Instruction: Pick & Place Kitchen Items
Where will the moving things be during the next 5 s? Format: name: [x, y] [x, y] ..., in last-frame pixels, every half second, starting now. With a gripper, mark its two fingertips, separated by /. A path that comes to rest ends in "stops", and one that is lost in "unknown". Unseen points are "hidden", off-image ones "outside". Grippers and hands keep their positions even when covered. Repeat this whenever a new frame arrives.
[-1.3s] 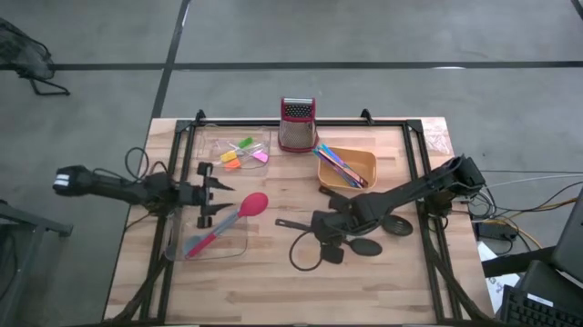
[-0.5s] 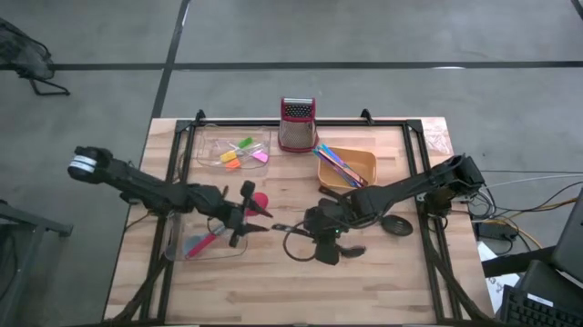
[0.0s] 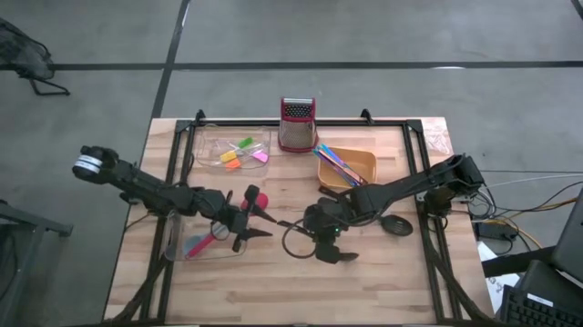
black solid spoon: [318, 240] [317, 238] [316, 236] [314, 234] [318, 234] [322, 233] [330, 233] [327, 232] [325, 232] [321, 233] [290, 233]
robot's left gripper: [277, 221]/[273, 234] [282, 213]/[280, 227] [291, 215]/[290, 224] [290, 219]/[289, 221] [289, 221]/[288, 223] [285, 221]/[284, 228] [287, 218]/[286, 226] [287, 216]/[286, 225] [287, 219]/[287, 222] [279, 223]/[279, 224] [248, 221]/[248, 222]
robot's right gripper: [314, 241]/[314, 240] [310, 235]/[310, 234] [310, 232]/[310, 231] [310, 232]/[310, 231] [313, 232]/[313, 231] [313, 231]/[313, 230] [324, 231]/[324, 231] [320, 230]/[321, 229] [320, 230]/[320, 229] [314, 232]/[315, 228] [313, 232]/[313, 219]

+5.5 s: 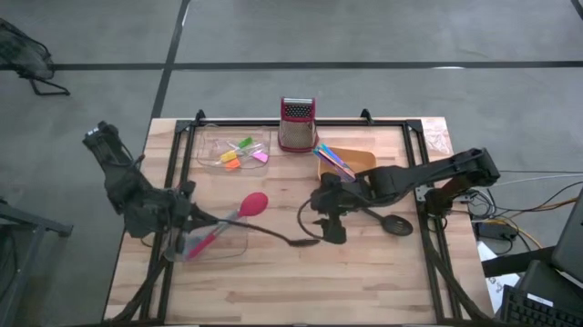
black solid spoon: [266, 232] [264, 229] [261, 223] [261, 224] [270, 222] [262, 222] [257, 227] [243, 243] [234, 240] [230, 238] [228, 237]
robot's left gripper: [218, 220]/[217, 221] [214, 215]/[214, 216] [214, 212]/[214, 213] [214, 214]/[214, 216] [215, 203]/[214, 216] [216, 203]/[215, 217] [217, 209]/[216, 223] [219, 216]/[217, 230] [220, 218]/[218, 232] stops
robot's right gripper: [314, 223]/[313, 207] [312, 241]/[310, 223] [310, 241]/[309, 231] [313, 235]/[313, 235] [323, 237]/[323, 237] [314, 235]/[314, 235] [297, 245]/[297, 245] [284, 255]/[284, 255] [272, 245]/[272, 245] [271, 246]/[271, 243] [283, 244]/[282, 238]

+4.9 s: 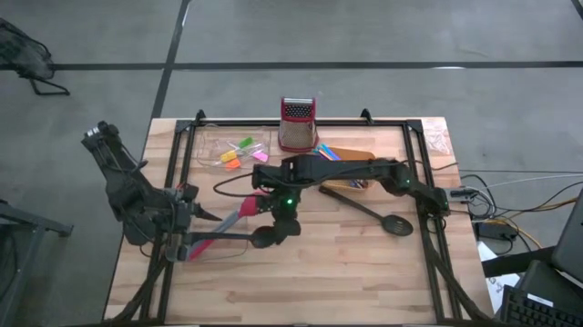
black slotted spoon: [365, 211] [365, 211] [365, 211] [365, 211] [365, 211] [365, 211] [365, 211] [359, 216] [345, 223] [329, 224] [315, 222]
robot's left gripper: [222, 220]/[220, 234] [228, 222]/[228, 236] [231, 224]/[231, 238] [231, 224]/[232, 238] [232, 223]/[232, 237] [232, 224]/[233, 237] [232, 224]/[233, 237] [232, 224]/[233, 237] [232, 224]/[233, 237] [246, 221]/[249, 234] [264, 220]/[266, 232]
robot's right gripper: [277, 246]/[276, 241] [295, 241]/[293, 231] [306, 255]/[305, 248] [335, 224]/[337, 216] [360, 214]/[367, 202] [368, 216]/[375, 205] [370, 217]/[375, 209] [366, 223]/[368, 220] [352, 229]/[353, 225] [341, 233]/[341, 229] [325, 234]/[326, 230]

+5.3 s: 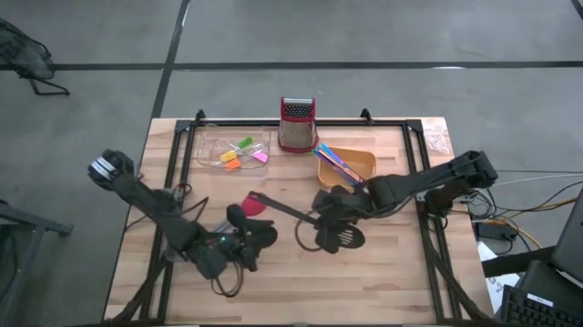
black slotted spoon: [307, 220] [300, 225] [301, 230] [302, 231] [289, 225] [275, 220] [261, 216] [245, 217] [232, 218] [226, 223] [222, 227]
robot's left gripper: [273, 222]/[275, 233] [273, 212]/[276, 222] [276, 209]/[278, 219] [275, 213]/[276, 215] [276, 216]/[276, 217] [260, 214]/[260, 215] [235, 214]/[236, 216] [215, 222]/[216, 223] [204, 224]/[204, 225] [198, 226]/[199, 232] [210, 223]/[213, 231]
robot's right gripper: [317, 227]/[318, 223] [308, 233]/[309, 229] [308, 235]/[309, 231] [307, 235]/[308, 232] [305, 237]/[307, 230] [304, 230]/[306, 217] stops

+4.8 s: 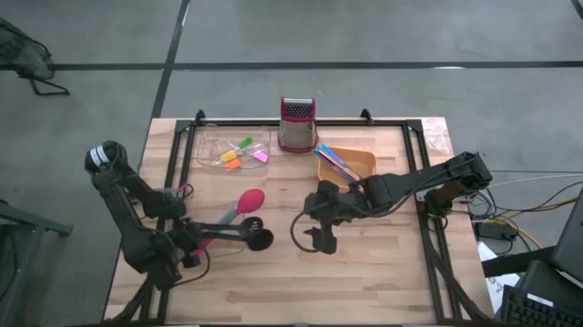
robot's left gripper: [203, 224]/[206, 233] [220, 224]/[220, 225] [239, 224]/[239, 224] [250, 203]/[250, 203] [236, 192]/[236, 192] [228, 193]/[228, 193] [228, 193]/[228, 193] [230, 195]/[230, 195] stops
robot's right gripper: [305, 232]/[308, 212] [302, 229]/[302, 221] [296, 228]/[296, 228] [324, 217]/[324, 217] [350, 208]/[350, 208] [361, 208]/[361, 208] [375, 209]/[375, 209] stops

